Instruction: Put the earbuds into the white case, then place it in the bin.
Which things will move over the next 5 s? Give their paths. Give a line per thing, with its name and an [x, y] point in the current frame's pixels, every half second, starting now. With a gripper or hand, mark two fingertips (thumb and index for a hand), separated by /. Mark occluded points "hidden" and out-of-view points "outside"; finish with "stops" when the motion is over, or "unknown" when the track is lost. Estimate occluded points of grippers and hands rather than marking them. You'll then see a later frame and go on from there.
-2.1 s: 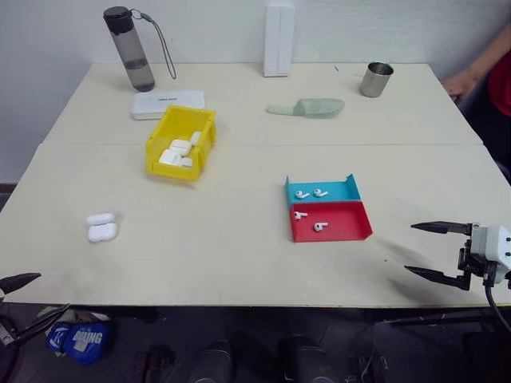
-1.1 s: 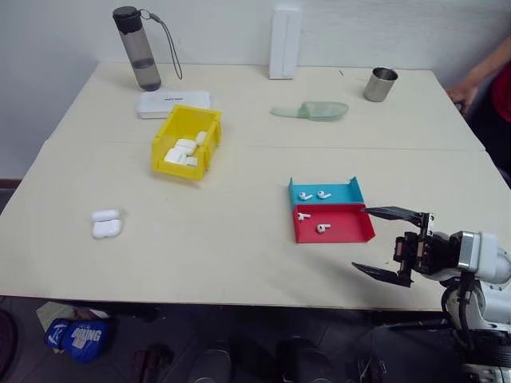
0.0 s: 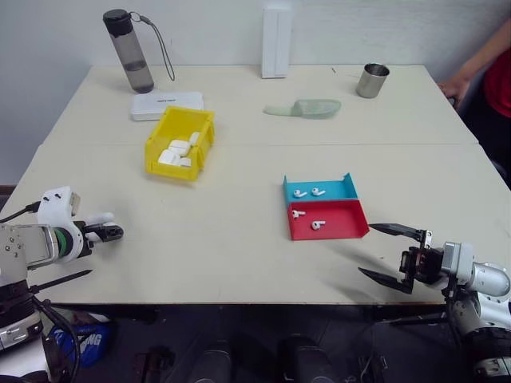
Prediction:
white earbud charging case: [101, 227] [107, 223] [130, 218] [173, 217] [206, 240] [239, 263] [247, 268] stops
white earbud: [318, 225] [322, 226] [323, 226] [325, 227] [326, 227] [328, 227] [327, 227] [324, 226] stops
white earbud: [318, 191] [323, 193] [324, 193] [326, 193] [327, 193] [329, 194] [328, 194] hidden hidden [321, 190] [321, 190]
left gripper: [123, 231]/[117, 236] [129, 226]/[122, 231] [138, 219]/[144, 230] [166, 213]/[186, 236] [199, 231]/[218, 260] [232, 249]/[249, 285] [240, 253]/[257, 290] stops
right gripper: [368, 225]/[358, 268] [350, 221]/[343, 269] [353, 221]/[347, 267] [357, 220]/[353, 264] [355, 215]/[351, 256] [353, 209]/[349, 249] [332, 205]/[331, 242] [323, 212]/[320, 241] [320, 218]/[316, 238] [321, 222]/[318, 237] [321, 223]/[319, 237]
human hand: [438, 85]/[454, 108] [446, 89]/[462, 111] [448, 88]/[464, 111] [451, 89]/[467, 111] [453, 89]/[469, 111] [455, 89]/[471, 112] [454, 86]/[469, 109] [447, 84]/[460, 104] [443, 84]/[458, 105] stops

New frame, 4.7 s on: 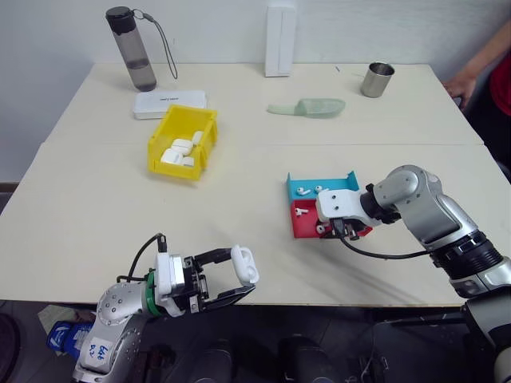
white earbud charging case: [245, 266] [244, 266] [244, 266] [244, 266] [244, 236] [249, 217] [255, 212] [262, 207] [271, 208] [270, 200] [268, 195]
white earbud: [323, 228] [323, 228] [323, 229] [323, 230] [311, 197] [296, 177] [286, 182] [275, 188] [281, 197] [278, 182] [275, 173]
left gripper: [239, 252]/[256, 286] [238, 253]/[255, 287] [238, 253]/[255, 288] [238, 254]/[255, 288] [237, 225]/[257, 260] [241, 207]/[262, 243] [248, 203]/[269, 239] [255, 199]/[276, 235] [265, 201]/[281, 237] [262, 194]/[281, 228] [260, 189]/[282, 223]
right gripper: [321, 223]/[319, 237] [321, 223]/[319, 237] [320, 225]/[318, 236] [319, 226]/[318, 235] [306, 190]/[305, 203] [289, 168]/[289, 184] [279, 173]/[279, 189] [269, 178]/[269, 194] [276, 187]/[276, 203] [273, 173]/[273, 188] [269, 164]/[268, 179]

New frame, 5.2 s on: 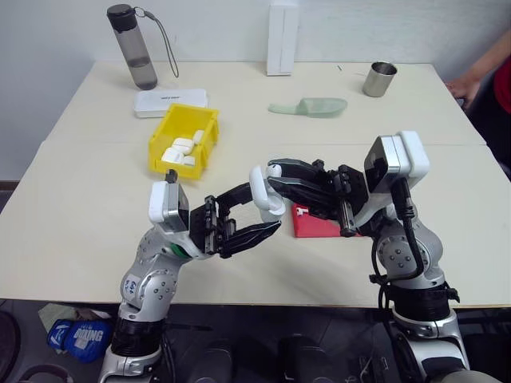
white earbud charging case: [267, 194] [268, 198] [241, 213] [225, 224] [238, 232] [236, 229] stops
white earbud: [274, 172] [271, 185] [244, 203] [228, 214] [241, 221] [239, 218] stops
white earbud: hidden hidden [327, 191] [314, 188] [325, 189] [319, 188] stops
left gripper: [259, 188]/[282, 223] [260, 191]/[283, 227] [233, 206]/[255, 238] [218, 217]/[240, 249] [230, 224]/[252, 259] [228, 223]/[250, 255] stops
right gripper: [267, 163]/[267, 179] [267, 155]/[270, 192] [347, 157]/[341, 203] [424, 206]/[406, 237] [334, 156]/[331, 191] [324, 167]/[322, 193] [318, 177]/[318, 195] [314, 182]/[312, 194] stops
human hand: [445, 83]/[463, 108] [446, 83]/[464, 108] [454, 86]/[469, 109] [431, 78]/[446, 98] [449, 77]/[463, 101] outside outside outside outside outside outside

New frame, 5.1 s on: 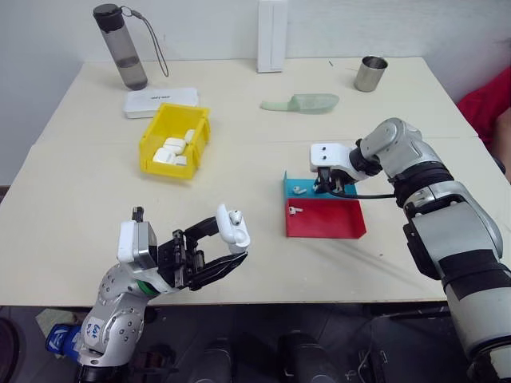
white earbud charging case: [233, 228] [236, 201] [245, 181] [249, 182] [254, 186] [257, 190] [258, 191] [259, 192] [266, 212] [277, 237] [282, 240]
white earbud: [236, 217] [240, 190] [250, 170] [253, 172] [257, 176] [260, 180] [261, 180] [262, 181] [271, 203] [279, 224] hidden
white earbud: [318, 188] [331, 144] [289, 147] [267, 173] [265, 183] [267, 187] [267, 193] [267, 199] [274, 220] [280, 239] hidden
left gripper: [226, 222]/[248, 253] [228, 197]/[252, 229] [238, 180]/[261, 210] [241, 180]/[265, 211] [246, 184]/[268, 215] [249, 186]/[273, 218] [250, 187]/[273, 218] [251, 188]/[274, 220] [260, 202]/[275, 236] [274, 222]/[279, 256] [279, 224]/[284, 257]
right gripper: [316, 184]/[315, 192] [328, 139]/[327, 150] [291, 136]/[289, 147] [267, 163]/[265, 176] [263, 173]/[262, 187] [265, 178]/[264, 191] [263, 182]/[267, 206] [271, 190]/[278, 225] [309, 209]/[312, 234] [316, 227]/[314, 236] [291, 234]/[289, 239]

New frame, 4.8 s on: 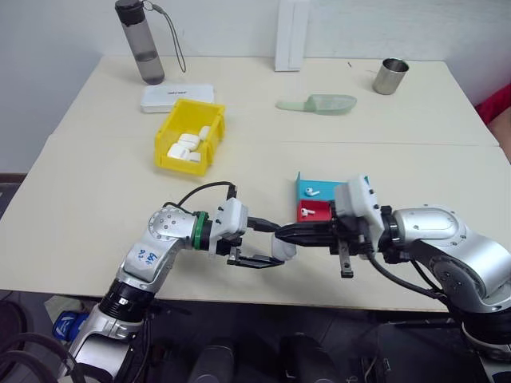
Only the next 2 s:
white earbud charging case: [283, 245] [279, 231] [237, 198] [195, 165] [165, 145]
left gripper: [281, 229]/[285, 262] [276, 216]/[282, 251] [233, 181]/[244, 206] [189, 146]/[206, 162] [145, 135]/[172, 154]
right gripper: [276, 230]/[275, 235] [313, 240]/[311, 245] [338, 220]/[324, 235] [363, 199]/[337, 225] [378, 191]/[346, 222]

